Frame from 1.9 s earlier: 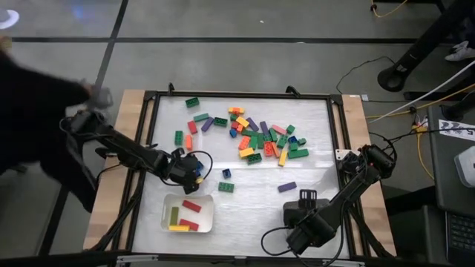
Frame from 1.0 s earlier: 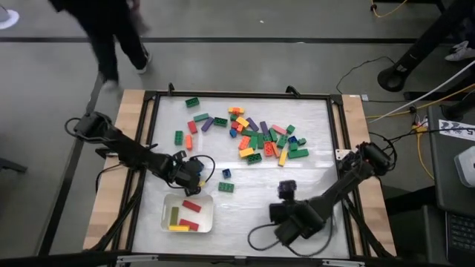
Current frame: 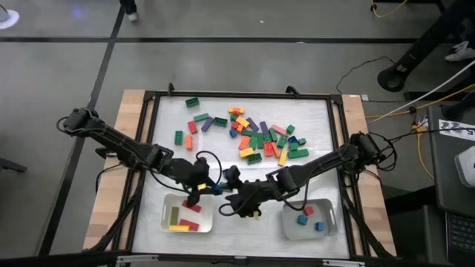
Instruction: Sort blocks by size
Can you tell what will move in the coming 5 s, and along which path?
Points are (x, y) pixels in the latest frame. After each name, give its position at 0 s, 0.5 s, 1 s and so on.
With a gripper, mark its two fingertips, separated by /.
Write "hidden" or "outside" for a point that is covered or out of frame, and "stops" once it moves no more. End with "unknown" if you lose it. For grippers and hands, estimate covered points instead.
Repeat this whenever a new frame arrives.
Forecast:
robot's left gripper: (218, 188)/(218, 192) (219, 190)/(219, 194) (221, 191)/(220, 195) (221, 190)/(220, 195) (222, 186)/(220, 196) (219, 181)/(217, 192) (217, 170)/(216, 181) (202, 160)/(205, 169) (197, 160)/(201, 168) (198, 162)/(202, 170) (201, 165)/(203, 170)
robot's right gripper: (226, 197)/(220, 188) (224, 196)/(218, 187) (223, 199)/(217, 190) (221, 196)/(218, 190) (227, 196)/(223, 190) (262, 197)/(259, 190) (297, 226)/(295, 218) (300, 226)/(300, 213) (298, 225)/(298, 210) (298, 225)/(297, 210) (298, 221)/(295, 207)

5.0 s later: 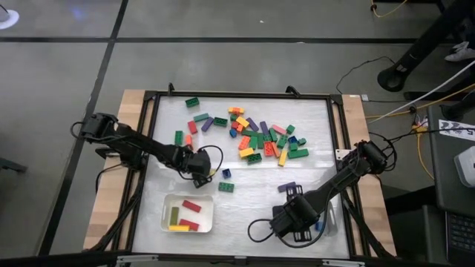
small blue block: hidden hidden (237, 172) (237, 176) (238, 179) (238, 182) (238, 184) (249, 187) (270, 194) (292, 215) hidden
robot's left gripper: (201, 165)/(203, 170) (220, 164)/(222, 169) (237, 173)/(237, 178) (238, 183)/(237, 188) (238, 183)/(236, 189) (239, 183)/(237, 189) (238, 183)/(237, 189) (240, 176)/(239, 185) (237, 167)/(237, 179) (237, 166)/(238, 177) (229, 168)/(230, 179)
robot's right gripper: (298, 221)/(295, 207) (294, 186)/(291, 174) (275, 179)/(275, 165) (247, 189)/(243, 176) (242, 190)/(237, 177) (240, 191)/(234, 178) (237, 189)/(233, 182) (240, 189)/(238, 184) (275, 200)/(272, 195) (299, 219)/(297, 213) (303, 214)/(302, 208)

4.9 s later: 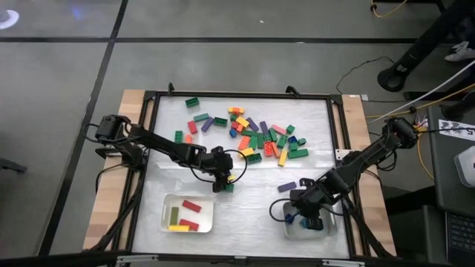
small blue block: hidden hidden hidden hidden hidden hidden (250, 182) (253, 184) (255, 185) (263, 193) (282, 209)
robot's left gripper: (231, 168)/(232, 179) (228, 168)/(229, 179) (228, 168)/(229, 178) (227, 166)/(228, 176) (227, 168)/(228, 176) (238, 173)/(239, 178) (253, 182)/(251, 187) (256, 184)/(255, 189) (257, 184)/(255, 189) (257, 183)/(253, 193) (246, 185)/(242, 195)
robot's right gripper: (302, 215)/(301, 209) (302, 213)/(302, 207) (298, 211)/(299, 202) (299, 213)/(300, 204) (296, 215)/(295, 206) (275, 198)/(272, 189) (263, 191)/(259, 182) (259, 191)/(254, 183) (256, 189)/(253, 183) (260, 197)/(258, 193) (291, 215)/(289, 210)

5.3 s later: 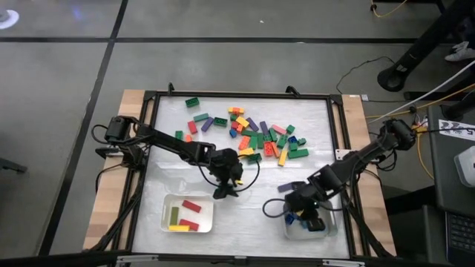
small blue block: (292, 217) (295, 224) (298, 231) stops
green studded brick: hidden hidden (226, 188) (226, 188) (226, 188) (227, 187) (230, 185) (216, 190) (192, 202) hidden hidden
dark green brick: (254, 159) (254, 159) (254, 159) (254, 159) (254, 159) (254, 159) (254, 159) (254, 159) (254, 159) (255, 161) (253, 168)
long olive block: (174, 216) (174, 216) (174, 216) (174, 216) (172, 210) (171, 203) (172, 202) (172, 202) (172, 202) hidden (172, 202)
long yellow block: (179, 228) (179, 228) (179, 228) (179, 228) (174, 222) (170, 217) stops
long red block: (189, 225) (189, 225) (189, 225) (189, 225) (185, 221) (181, 217) stops
robot's left gripper: (241, 185)/(237, 196) (233, 181)/(230, 192) (232, 181)/(228, 192) (229, 180)/(225, 191) (228, 179)/(225, 190) (226, 183)/(224, 189) (234, 182)/(232, 188) (213, 183)/(212, 190) (180, 201)/(181, 208) (182, 200)/(184, 209) (198, 204)/(200, 213)
robot's right gripper: (300, 220)/(298, 214) (298, 218)/(297, 207) (295, 218)/(293, 207) (294, 216)/(292, 205) (286, 205)/(284, 193) (280, 194)/(280, 183) (277, 184)/(276, 172) (262, 169)/(260, 158) (259, 159)/(258, 149) (259, 165)/(257, 155) (258, 170)/(257, 165)

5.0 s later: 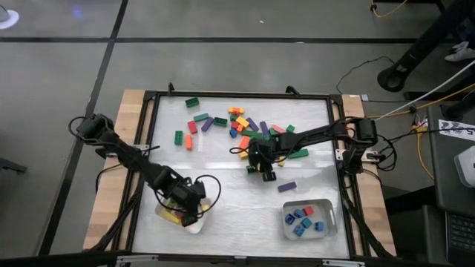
dark green brick: (253, 168) (247, 177) (223, 192) (205, 199) (199, 206) (200, 211) (200, 216) stops
robot's left gripper: (198, 204)/(200, 213) (211, 186)/(214, 195) (196, 162)/(200, 171) (194, 154)/(198, 162) (190, 149)/(195, 157) (176, 137)/(185, 141) (175, 135)/(184, 139) (174, 132)/(182, 136) (176, 132)/(184, 136) (176, 138)/(183, 140) (184, 129)/(189, 131)
robot's right gripper: (258, 170)/(257, 165) (250, 180)/(249, 177) (224, 193)/(222, 188) (205, 201)/(203, 195) (199, 205)/(197, 198) (201, 203)/(198, 190) (239, 194)/(235, 182) (264, 187)/(260, 175) (277, 180)/(273, 167) (291, 173)/(289, 161) (294, 183)/(292, 172)

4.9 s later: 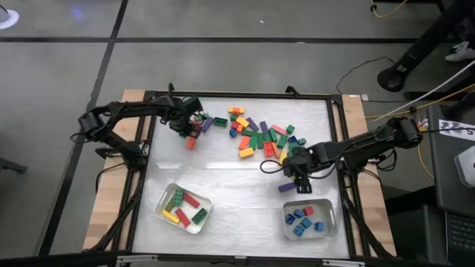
dark green brick: (200, 216) (200, 216) (200, 216) (200, 218) (200, 220) (204, 219) (209, 216) (211, 215) stops
green studded brick: (182, 133) (188, 145) (195, 185) hidden hidden hidden hidden hidden (209, 207) stops
long purple block: (287, 187) (287, 187) (287, 187) (287, 187) (287, 187) (285, 185) (275, 183) (257, 182) (239, 181) (225, 186) (212, 194)
white plastic tray: (183, 208) (183, 208) (183, 208) (183, 209) (184, 209) (186, 208) (190, 206) (193, 205) stops
long olive block: (172, 202) (172, 202) (172, 202) (172, 202) (172, 203) (174, 203) (178, 203) (179, 203) stops
long yellow block: (171, 217) (171, 217) (171, 217) (171, 217) (171, 217) (173, 216) (178, 216) (180, 215) stops
long red block: (191, 200) (191, 200) (191, 200) hidden hidden hidden hidden hidden (200, 195) stops
long red block: (183, 217) (183, 217) (183, 217) (183, 217) (183, 218) (186, 217) (190, 216) (192, 215) stops
robot's left gripper: (184, 130)/(188, 133) (192, 146)/(195, 148) (193, 191)/(195, 197) (191, 206)/(194, 213) (194, 208)/(198, 216) (207, 205)/(210, 213) (219, 194)/(221, 202) (225, 191)/(226, 200) (210, 160)/(214, 169) (199, 131)/(205, 139) (188, 130)/(195, 136)
robot's right gripper: (294, 181)/(293, 170) (288, 186)/(286, 174) (288, 189)/(286, 178) (287, 189)/(285, 178) (287, 190)/(285, 179) (289, 187)/(288, 180) (286, 189)/(285, 183) (270, 186)/(268, 181) (239, 183)/(238, 177) (215, 195)/(213, 189) (209, 201)/(207, 192)

